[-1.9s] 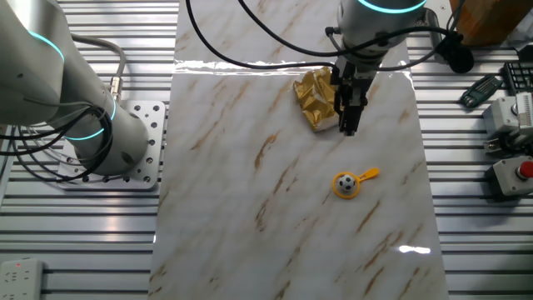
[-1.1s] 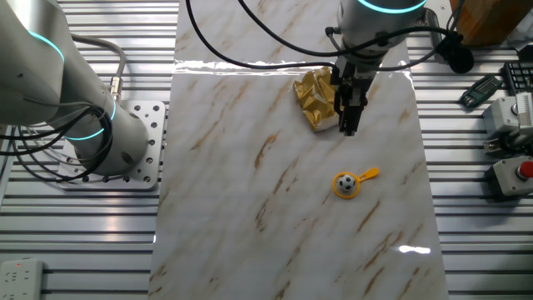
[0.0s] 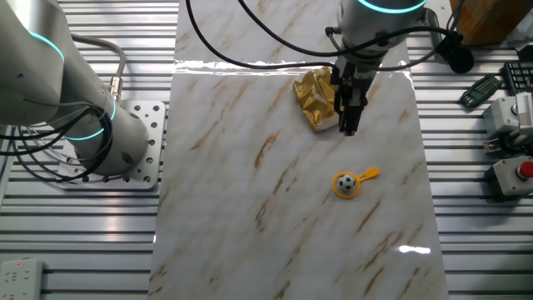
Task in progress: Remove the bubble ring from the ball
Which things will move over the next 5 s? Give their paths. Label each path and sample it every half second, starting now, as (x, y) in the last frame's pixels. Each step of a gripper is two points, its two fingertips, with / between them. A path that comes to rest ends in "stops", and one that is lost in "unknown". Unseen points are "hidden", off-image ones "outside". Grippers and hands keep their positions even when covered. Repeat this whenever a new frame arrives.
gripper: (339, 86)/(342, 130) (339, 86)/(343, 129) (339, 96)/(340, 123) (339, 108)/(339, 112) (338, 107)/(338, 107) (338, 107)/(338, 107) (338, 106)/(338, 106) (338, 106)/(338, 106) (347, 122)/(347, 122) (376, 132)/(376, 132) (387, 148)/(387, 148)

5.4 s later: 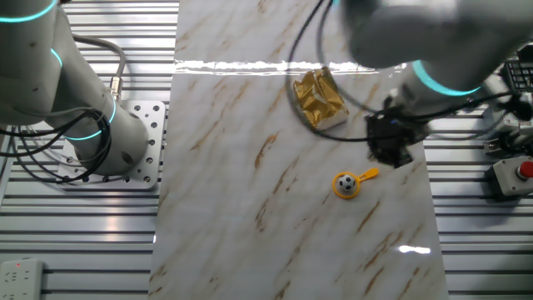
gripper: (382, 154)/(382, 154) (359, 163)/(359, 163) (362, 164)/(362, 164) (374, 163)/(374, 163) (375, 167)/(375, 167) (376, 171)/(376, 171) (376, 171)/(376, 171) (374, 172)/(374, 172) (374, 172)/(374, 172) (371, 169)/(377, 175) (371, 169)/(376, 176)

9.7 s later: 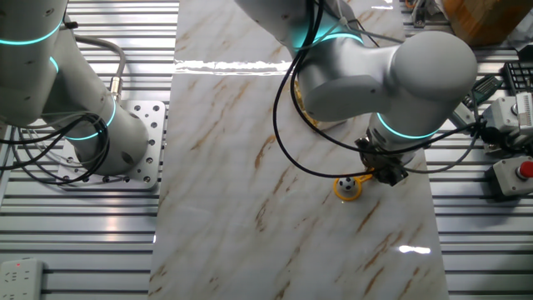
orange bubble ring with handle: (355, 183) (355, 183) (355, 182) (355, 182) (355, 182) (356, 181) (356, 180) (356, 179) (356, 178) (357, 175) (358, 168)
gripper: (370, 172)/(374, 176) (370, 172)/(374, 176) (371, 172)/(374, 176) (371, 171)/(374, 176) (371, 171)/(375, 176) (371, 170)/(375, 175) (372, 170)/(375, 174) (372, 169)/(375, 174) (372, 168)/(376, 173) (373, 166)/(377, 171) (376, 159)/(379, 164)

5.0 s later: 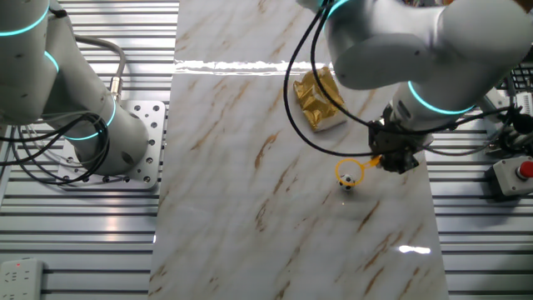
orange bubble ring with handle: (358, 168) (364, 151) (367, 142) (362, 100) (360, 58) (349, 47) (346, 46) (346, 52) (346, 54) stops
gripper: (376, 159)/(379, 164) (383, 145)/(386, 150) (387, 135)/(389, 140) (384, 95)/(386, 100) (379, 57)/(380, 62) (369, 47)/(370, 52) (366, 47)/(366, 51) (367, 53)/(367, 58) (367, 57)/(367, 62) (367, 58)/(366, 63) (367, 65)/(366, 69)

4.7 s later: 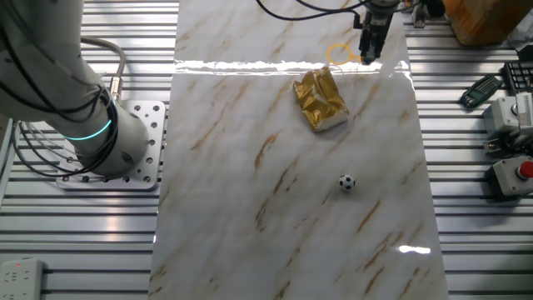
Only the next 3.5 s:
gripper: (366, 59)/(366, 64) (366, 65)/(366, 70) (366, 65)/(365, 70) (366, 65)/(365, 70) (366, 61)/(365, 74) (369, 61)/(369, 74) (383, 68)/(387, 82) (395, 69)/(399, 84)

